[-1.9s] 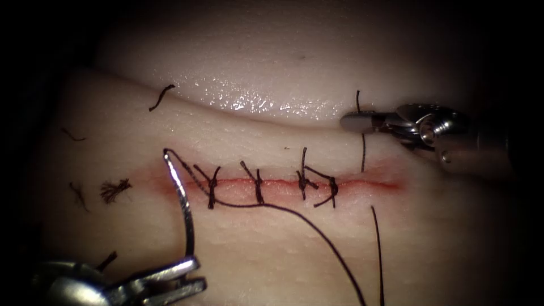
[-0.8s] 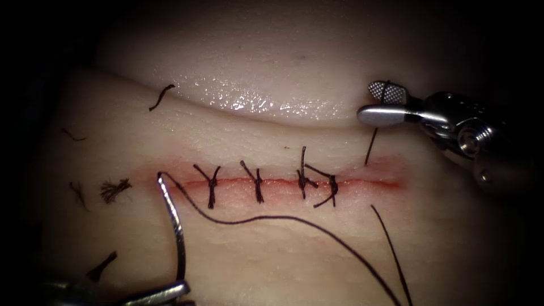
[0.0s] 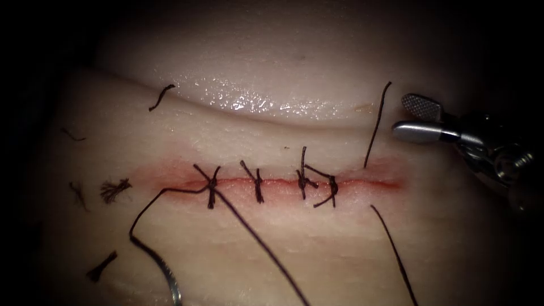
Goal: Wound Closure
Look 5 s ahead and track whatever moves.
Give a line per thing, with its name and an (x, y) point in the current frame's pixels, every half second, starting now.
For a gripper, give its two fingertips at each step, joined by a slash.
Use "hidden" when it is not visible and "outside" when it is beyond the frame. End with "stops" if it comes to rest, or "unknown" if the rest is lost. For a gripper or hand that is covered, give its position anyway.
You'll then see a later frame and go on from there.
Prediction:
black suture thread: (285, 234) (285, 234) (285, 234) (311, 205) (328, 183) (329, 171) (330, 160) (331, 156) (331, 156) (329, 153) (325, 149)
left gripper: outside (231, 181)/(278, 305) (313, 208)/(319, 305) (318, 148)/(320, 197) (326, 106)/(326, 124) (337, 93)/(337, 108) (348, 79)/(348, 92) (349, 95)/(349, 108) (344, 131)/(345, 144) (344, 132)/(345, 145) (347, 110)/(347, 122)
right gripper: (393, 129)/(403, 99) (457, 140)/(469, 100) (455, 146)/(467, 104) (458, 162)/(469, 115) (441, 165)/(449, 120) (392, 149)/(397, 118) (343, 133)/(345, 115) (327, 119)/(331, 102) (333, 106)/(343, 83) (333, 126)/(339, 92) (328, 169)/(324, 121)

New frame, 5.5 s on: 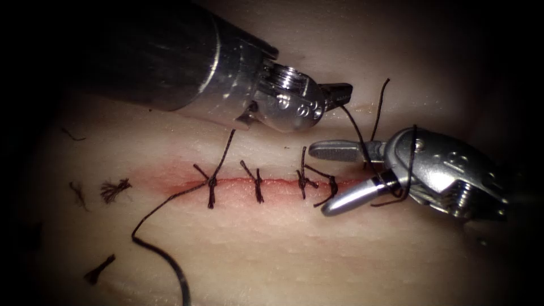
curved suture needle: (170, 266) (169, 267) (171, 268) (171, 268) (171, 267) (171, 267) (171, 267) (179, 263) (187, 260) (217, 235) (279, 178)
black suture thread: (320, 144) (321, 153) (319, 157) (314, 165) (314, 162) (314, 158) (314, 155) (315, 146) (316, 138) (318, 124) (322, 101)
left gripper: (351, 88)/(349, 99) (346, 114)/(346, 124) (336, 143)/(337, 154) (349, 164)/(349, 175) (355, 160)/(355, 171) (361, 156)/(361, 167) (367, 151)/(366, 162) (349, 108)/(348, 119) (331, 65)/(330, 75) (320, 39)/(319, 48) outside
right gripper: (324, 212)/(309, 150) (314, 175)/(306, 129) (325, 142)/(327, 93) (336, 129)/(360, 86) (342, 118)/(363, 85) (348, 108)/(367, 85) (354, 97)/(371, 84) (358, 126)/(370, 116) (362, 156)/(369, 148) (365, 181)/(370, 175) (366, 201)/(372, 193)

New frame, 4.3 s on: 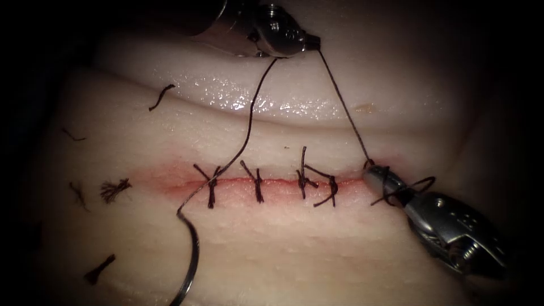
curved suture needle: (192, 258) (254, 200) (306, 153) (317, 142) (327, 132) (327, 132) (321, 113) (320, 109) (320, 109) (320, 107) (318, 103)
black suture thread: (316, 133) (320, 110) (325, 91) (332, 88) (340, 85) (342, 88) stops
right gripper: (365, 173)/(369, 167) (366, 193)/(371, 186) (367, 212)/(374, 204) (371, 228)/(378, 221) (374, 244)/(382, 239) (373, 253)/(380, 248) (373, 259)/(381, 255) (372, 262)/(380, 257) (371, 264)/(379, 259) (371, 268)/(379, 263) (372, 275)/(380, 270)

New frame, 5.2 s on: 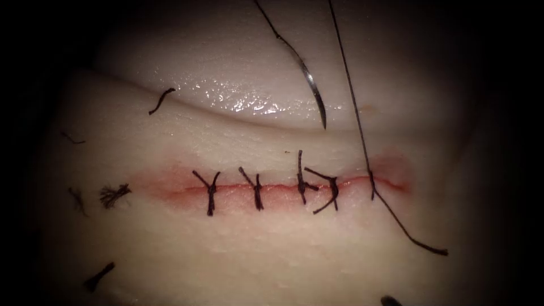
curved suture needle: (309, 77) (296, 74) (273, 83) (265, 102) (253, 110) hidden (242, 133) (237, 127) stops
black suture thread: (352, 102) (344, 107) (345, 104) (349, 113) (354, 136) (355, 140) (343, 144) (341, 147) (345, 151) (349, 160) (350, 166)
left gripper: outside outside outside (280, 84)/(283, 98) (294, 121)/(297, 135) (318, 127)/(320, 140) (334, 117)/(336, 128) (339, 105)/(342, 116) (338, 103)/(340, 115) (331, 107)/(333, 119) (328, 109)/(330, 121)
right gripper: (363, 305)/(384, 298) (372, 297)/(406, 251) (388, 248)/(412, 195) (363, 157)/(373, 125) (342, 96)/(346, 84) (344, 75)/(344, 67) (355, 76)/(353, 66) (365, 161)/(357, 149) (382, 219)/(373, 210) (419, 236)/(386, 214) (431, 254)/(388, 222)

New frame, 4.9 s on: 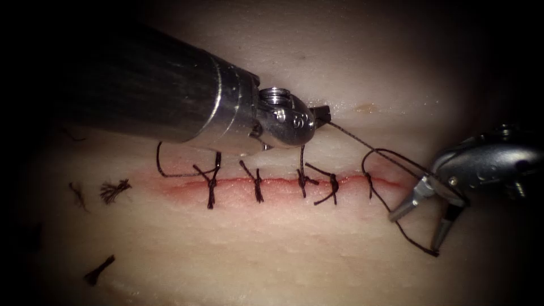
curved suture needle: (236, 126) (236, 126) hidden hidden (243, 122) (253, 137) (225, 176) (217, 208) (218, 212) (220, 219) (223, 229)
black suture thread: (350, 166) (348, 168) (349, 171) (346, 172) (326, 186) (310, 222) (317, 244) (326, 250) (326, 251) (337, 246) (362, 246)
left gripper: (328, 109)/(330, 121) (327, 110)/(329, 122) (327, 121)/(329, 133) (325, 148)/(326, 160) (322, 209)/(323, 223) outside outside outside outside outside outside
right gripper: (434, 252)/(390, 219) (423, 262)/(380, 230) (405, 248)/(385, 232) (390, 221)/(384, 214) (377, 185)/(371, 178) (365, 171)/(360, 165) (364, 156)/(360, 151) (364, 149)/(360, 143) (360, 144)/(356, 138) (382, 132)/(380, 110) (405, 139)/(405, 98)

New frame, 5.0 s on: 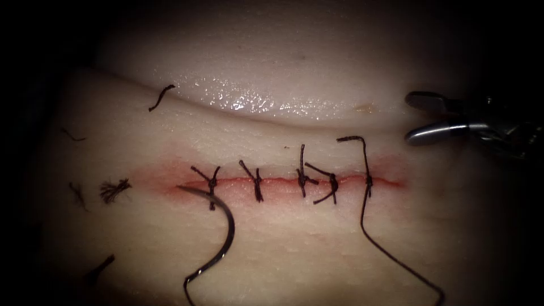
curved suture needle: (223, 229) (218, 225) (214, 222) (219, 225) (224, 227) (226, 228) (226, 228) (226, 228) (226, 227) (212, 210) (188, 185)
black suture thread: (362, 246) (338, 204) (321, 174) (327, 189) (333, 205) (334, 209) (332, 207) (330, 205) (330, 202) (326, 178) (319, 141)
left gripper: outside outside (334, 57)/(334, 72) (334, 102)/(334, 115) (333, 147)/(334, 159) (336, 173)/(336, 184) (341, 186)/(340, 197) (345, 199)/(344, 211) (339, 196)/(338, 208) (320, 141)/(320, 152) (298, 64)/(298, 73)
right gripper: (405, 139)/(405, 98) (359, 157)/(360, 133) (323, 168)/(325, 158) (328, 148)/(331, 138) (333, 128)/(338, 118) (334, 128)/(341, 112) (334, 142)/(342, 115) (333, 156)/(343, 118) (342, 145)/(346, 130) (353, 141)/(355, 133) (363, 142)/(366, 132)

